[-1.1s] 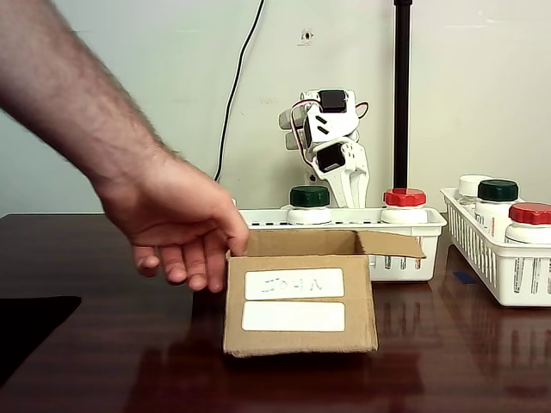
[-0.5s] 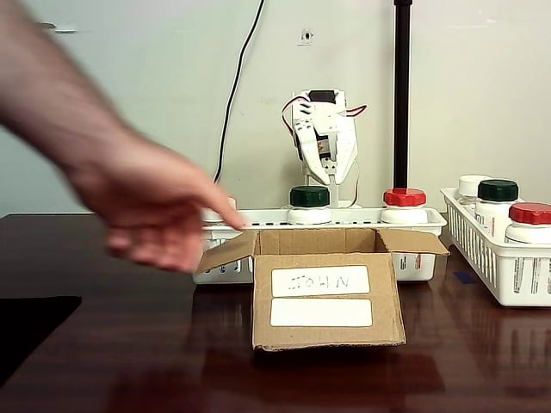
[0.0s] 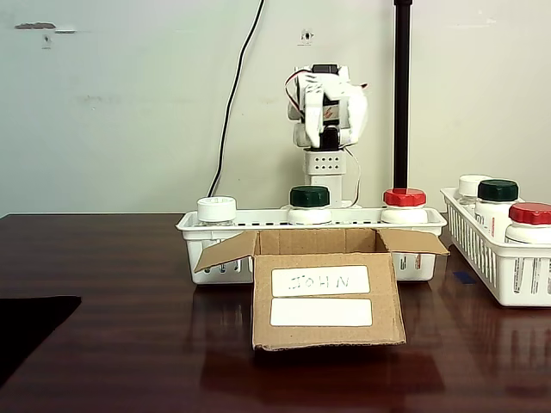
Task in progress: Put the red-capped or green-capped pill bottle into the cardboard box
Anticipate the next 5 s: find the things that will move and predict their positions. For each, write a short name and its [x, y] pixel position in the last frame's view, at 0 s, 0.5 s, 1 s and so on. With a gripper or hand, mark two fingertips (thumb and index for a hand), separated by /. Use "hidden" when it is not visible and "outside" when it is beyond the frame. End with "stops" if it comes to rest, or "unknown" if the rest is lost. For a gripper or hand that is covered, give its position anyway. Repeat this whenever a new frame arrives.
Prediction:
cardboard box labeled JOHN: [324, 290] [324, 290] [324, 290] [324, 290] [324, 290] [317, 290] [301, 291] [285, 292] [278, 290] [280, 290] [284, 290]
red-capped pill bottle: [404, 233] [404, 233] [403, 233] [400, 233] [398, 232] [392, 217] [390, 182] [388, 146] [383, 130] [354, 140] [331, 179]
green-capped pill bottle: [496, 227] [496, 227] [496, 227] [496, 227] [496, 227] [465, 230] [386, 236] [308, 242] [261, 251] [249, 262] [252, 261]
white robot gripper: [316, 146]/[355, 142] [380, 164]/[427, 161] [385, 194]/[433, 188] [383, 204]/[431, 196] [379, 211]/[425, 203] [371, 198]/[416, 191] [369, 160]/[415, 156] [367, 123]/[414, 121] [360, 107]/[409, 106] [329, 113]/[381, 113] [304, 151]/[358, 150]
human hand: outside outside outside outside [351, 71]/[344, 90] [468, 175]/[487, 164] [384, 192]/[408, 180] [300, 209]/[329, 197] [245, 203]/[278, 191] [195, 233]/[208, 240] [162, 256]/[162, 286]

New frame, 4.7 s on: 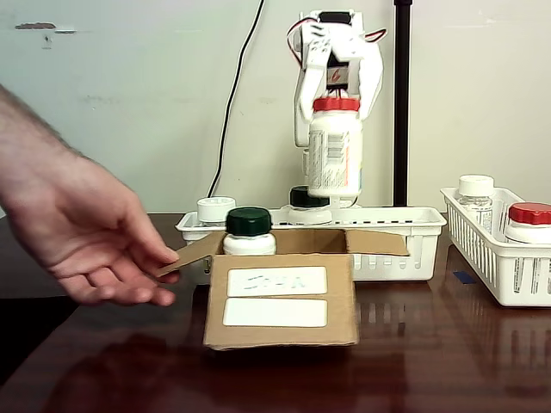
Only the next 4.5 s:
cardboard box labeled JOHN: [282, 290] [285, 290] [288, 290] [288, 290] [289, 290] [270, 283] [188, 288] [92, 296] [15, 303] [15, 303]
red-capped pill bottle: [335, 147] [328, 201] [323, 247] [326, 261] [329, 262] [312, 259] hidden hidden hidden hidden
white robot gripper: [309, 119]/[362, 119] [301, 172]/[354, 171] [294, 214]/[350, 212] [292, 199]/[358, 198] [322, 123]/[358, 122] [323, 108]/[337, 108] [326, 140]/[338, 140] [331, 179]/[345, 179] [339, 211]/[353, 211] [352, 214]/[366, 213]
human hand: [176, 259]/[175, 279] [154, 255]/[153, 291] [137, 250]/[137, 300] [146, 243]/[146, 298] [201, 236]/[205, 305] [193, 232]/[203, 293] outside outside outside outside

